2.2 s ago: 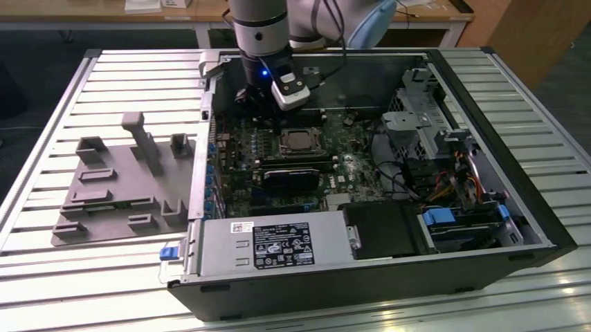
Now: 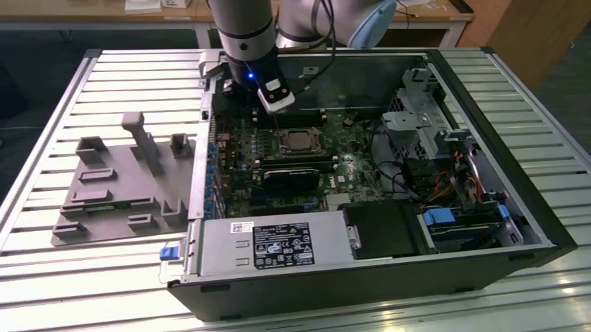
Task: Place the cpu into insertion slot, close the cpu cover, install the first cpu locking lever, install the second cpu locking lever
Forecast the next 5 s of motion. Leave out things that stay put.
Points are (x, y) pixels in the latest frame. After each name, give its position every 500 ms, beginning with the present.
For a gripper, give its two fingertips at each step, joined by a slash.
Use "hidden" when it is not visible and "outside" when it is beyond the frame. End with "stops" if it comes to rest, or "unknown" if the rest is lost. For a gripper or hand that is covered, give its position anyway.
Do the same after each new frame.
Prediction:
first metal cpu locking lever: (275, 117) (280, 118) (284, 119) (289, 120) (294, 122) stops
gripper: (266, 120)/(266, 120) (267, 120)/(266, 120) (271, 120)/(271, 120) (280, 119)/(280, 119) (287, 119)/(287, 119) (287, 120)/(287, 120) (290, 120)/(290, 120) (295, 119)/(295, 119) (298, 120)/(298, 120) stops

